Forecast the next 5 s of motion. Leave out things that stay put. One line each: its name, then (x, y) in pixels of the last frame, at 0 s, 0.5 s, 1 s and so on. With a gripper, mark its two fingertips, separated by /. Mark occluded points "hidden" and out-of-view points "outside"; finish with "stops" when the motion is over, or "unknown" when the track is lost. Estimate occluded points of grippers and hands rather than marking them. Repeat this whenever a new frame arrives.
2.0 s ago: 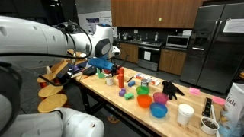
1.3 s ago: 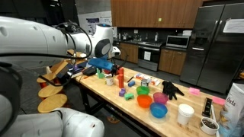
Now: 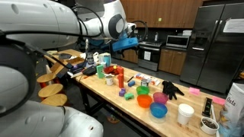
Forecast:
gripper: (137, 55)/(125, 58) (135, 54)/(124, 57) (128, 58)/(118, 59) (127, 66)/(117, 66) (130, 67)/(121, 67) (126, 65)/(117, 65) (122, 69)/(113, 67) (124, 72)/(116, 70) (125, 71)/(117, 69) (123, 72)/(115, 70) (123, 73)/(115, 71)

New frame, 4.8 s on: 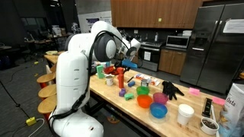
long red block: (121, 81) (121, 81) (121, 81) (122, 83) (125, 85) (128, 86) stops
gripper: (123, 73)/(115, 71) (123, 74)/(115, 72) (123, 79)/(116, 76) (121, 80)/(117, 77) (118, 78)/(118, 78) (119, 78)/(119, 78) (120, 80)/(116, 76) (121, 81)/(116, 75) (122, 84)/(116, 76) (120, 82)/(116, 74) (118, 79)/(116, 70)

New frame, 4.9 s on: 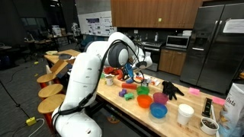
metal tin can: (144, 83) (144, 83) (144, 83) (144, 83) hidden hidden (145, 85) (145, 85) (146, 86) (147, 87) (149, 88)
gripper: (119, 79)/(115, 71) (119, 78)/(118, 70) (118, 78)/(117, 70) (115, 80)/(117, 72) (116, 82)/(119, 76) (119, 78)/(123, 75) (119, 76)/(124, 73) (120, 76)/(125, 75) (127, 78)/(133, 79) (132, 79)/(139, 81) (135, 80)/(143, 83)

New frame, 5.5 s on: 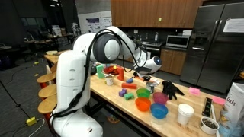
metal tin can: (150, 88) (152, 88) (152, 88) (153, 88) (155, 89) (157, 89) stops
gripper: (135, 77)/(143, 81) (141, 80)/(150, 83) (142, 79)/(151, 81) (139, 78)/(148, 81) (141, 81)/(149, 84) (145, 81)/(155, 83) (145, 80)/(155, 82) (145, 80)/(154, 82) (141, 92)/(151, 95) (141, 95)/(150, 98) (142, 96)/(149, 98)

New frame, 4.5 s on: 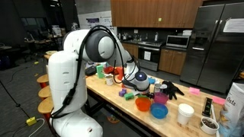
green bowl: (143, 95) (143, 94) (143, 93) (146, 94) (149, 96) (156, 101) (157, 104) (158, 106) (165, 113) (170, 112) (166, 102)
blue bowl: (159, 111) (159, 111) (159, 111) (159, 111) (159, 111) (161, 114) (163, 118) (164, 121) (162, 131) hidden hidden
pink bowl: (161, 98) (161, 98) (161, 98) (162, 99) (164, 100) (166, 100) (167, 100) (167, 100) (167, 100) hidden (167, 100)
gripper: (141, 95)/(150, 98) (142, 96)/(149, 98) (146, 95)/(148, 95) (150, 94)/(151, 94) (156, 95)/(157, 96) (163, 100)/(164, 100) (167, 107)/(167, 107) (166, 106)/(166, 106) (172, 112)/(173, 112) (183, 113)/(184, 113) (172, 98)/(173, 98)

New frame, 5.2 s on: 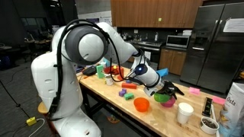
green bowl: (162, 97) (162, 96) (166, 98) (172, 101) (179, 100) (185, 98) (185, 93) (184, 89) (177, 86) (172, 89) (169, 90)
gripper: (170, 95)/(170, 95) (169, 94)/(170, 94) (172, 96)/(172, 96) (179, 99)/(180, 99) (190, 98)/(191, 98) (196, 96)/(197, 95) (198, 92)/(198, 92) (192, 83)/(193, 83) (184, 80)/(184, 80) (179, 84)/(180, 84) (175, 86)/(175, 86)

